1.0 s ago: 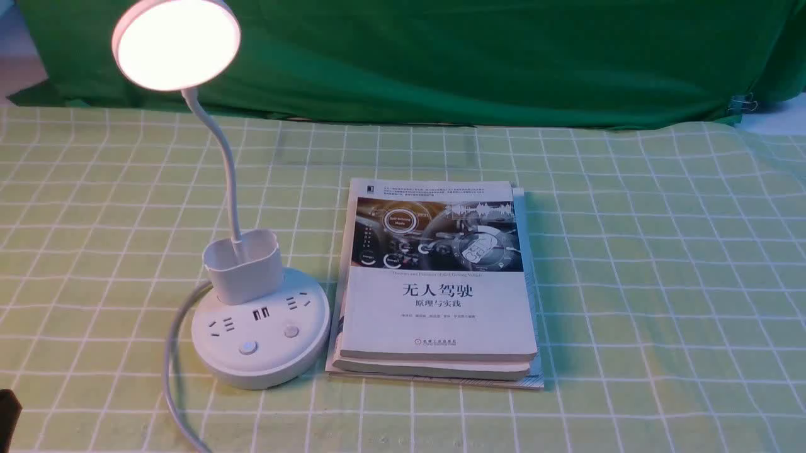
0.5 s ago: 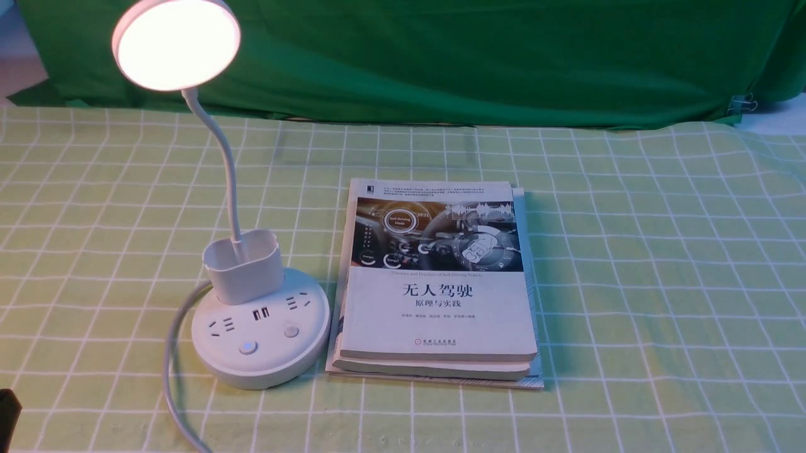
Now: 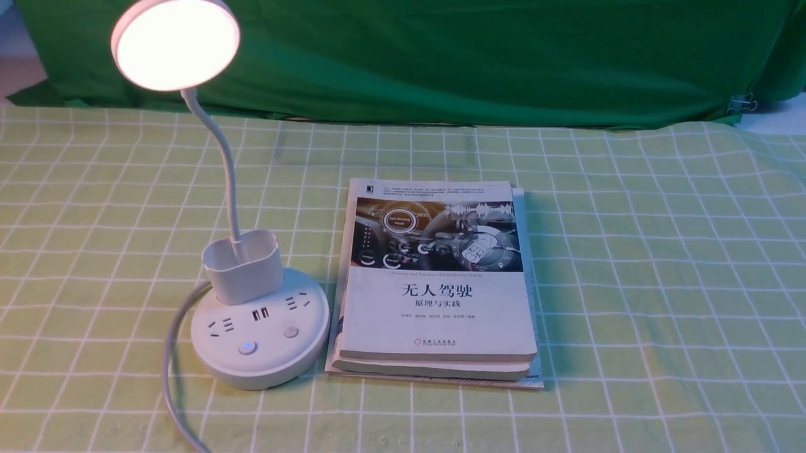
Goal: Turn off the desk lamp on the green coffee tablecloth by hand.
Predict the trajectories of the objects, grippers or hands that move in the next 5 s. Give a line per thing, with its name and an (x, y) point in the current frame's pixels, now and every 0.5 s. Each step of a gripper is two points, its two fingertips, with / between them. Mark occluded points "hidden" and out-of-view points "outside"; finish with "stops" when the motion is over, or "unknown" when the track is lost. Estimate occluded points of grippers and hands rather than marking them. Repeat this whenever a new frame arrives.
robot's left gripper: outside (39, 329)/(40, 329) (187, 383)/(188, 383) (217, 416)/(217, 416) (278, 355)/(279, 355) (298, 324)/(298, 324) (295, 329)/(295, 329) (293, 330)/(293, 330) (295, 333)/(295, 334) (295, 314)/(295, 315) (294, 334)/(295, 335)

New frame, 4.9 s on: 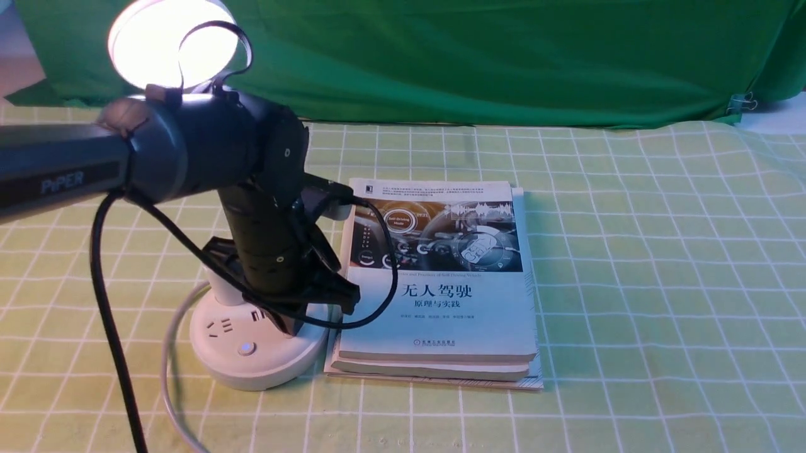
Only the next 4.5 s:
robot's left gripper: (295, 333)/(295, 333) (296, 324)/(296, 324) (250, 355)/(250, 355) (184, 356)/(184, 356) (176, 332)/(176, 332) outside outside stops

